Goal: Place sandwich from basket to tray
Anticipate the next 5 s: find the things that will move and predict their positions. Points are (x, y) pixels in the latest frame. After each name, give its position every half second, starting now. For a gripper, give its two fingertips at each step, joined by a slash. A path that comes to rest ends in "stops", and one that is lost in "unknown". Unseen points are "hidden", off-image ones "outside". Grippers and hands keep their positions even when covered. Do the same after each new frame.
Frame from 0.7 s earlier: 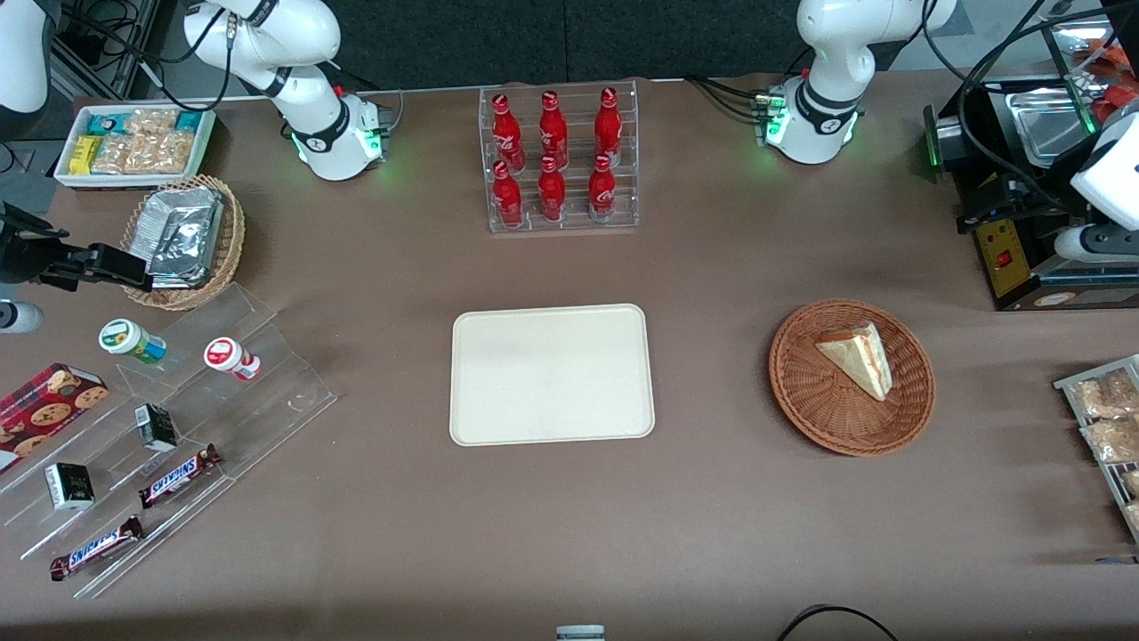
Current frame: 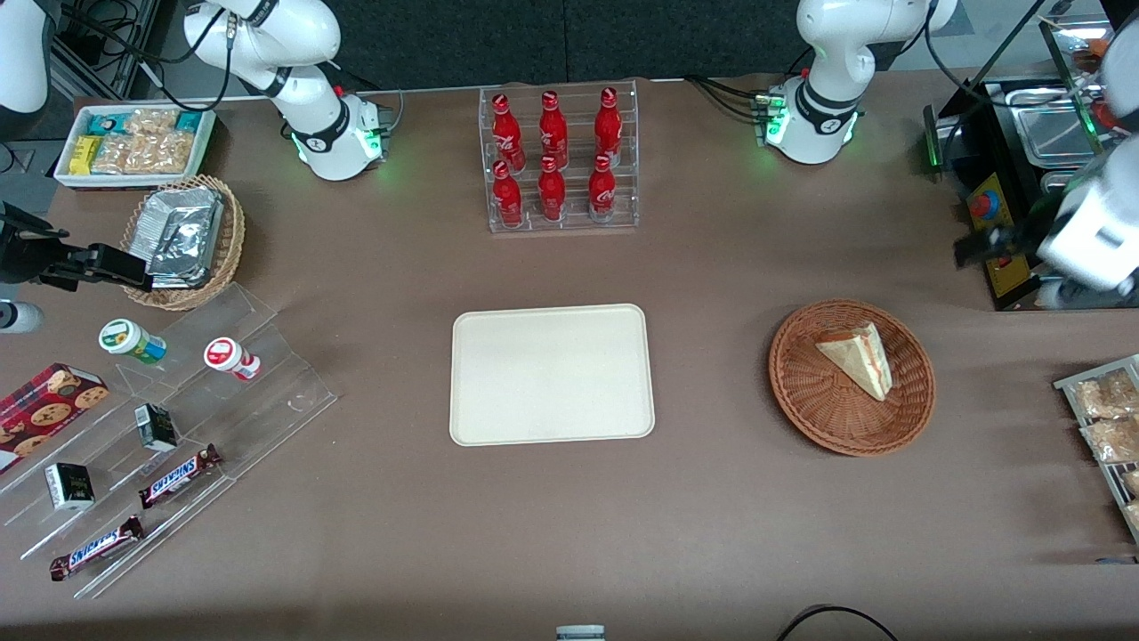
triangular sandwich: (860, 358) (860, 358) (860, 358) (860, 360) (861, 363) (861, 366) (848, 344) (786, 322) (694, 329) (611, 351) (579, 362)
gripper: (960, 262)/(1030, 252) (900, 347)/(948, 317) (873, 355)/(901, 318) (859, 351)/(882, 316) (850, 355)/(872, 321) (854, 353)/(863, 338) (853, 325)/(858, 319) (786, 294)/(793, 289) (683, 296)/(691, 294) (607, 318)/(615, 317) (572, 330)/(580, 328)

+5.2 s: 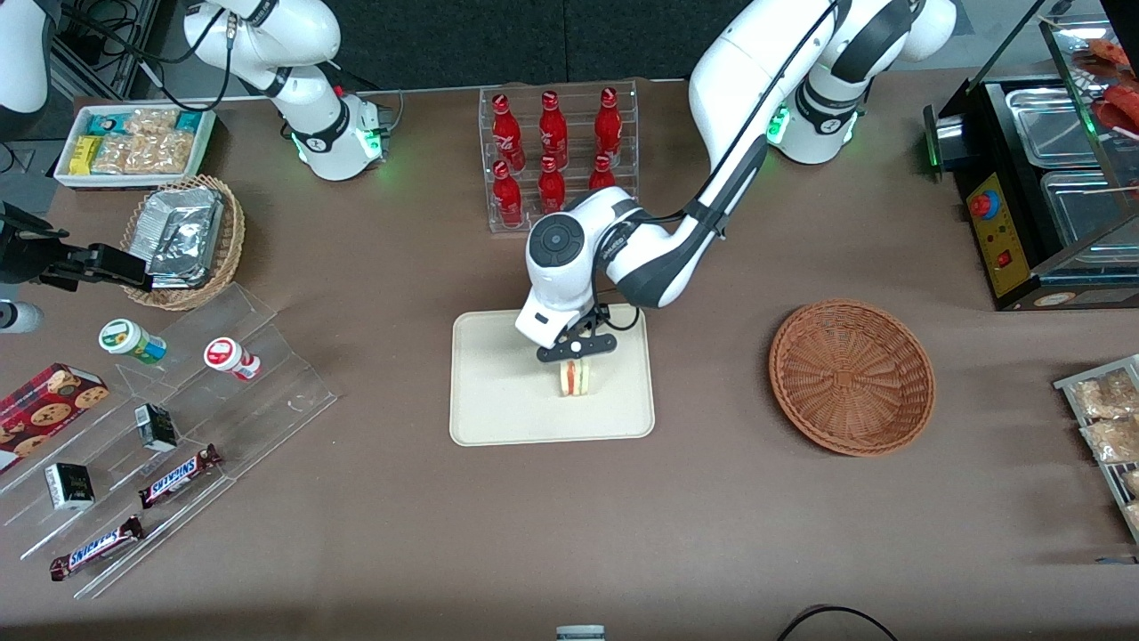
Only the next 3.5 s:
gripper: (570, 336)/(578, 334) (570, 344)/(579, 342) (555, 349)/(594, 341) (612, 333)/(665, 311) (743, 284)/(809, 266) (872, 237)/(946, 229) (944, 236)/(1017, 235) (945, 235)/(1018, 238)

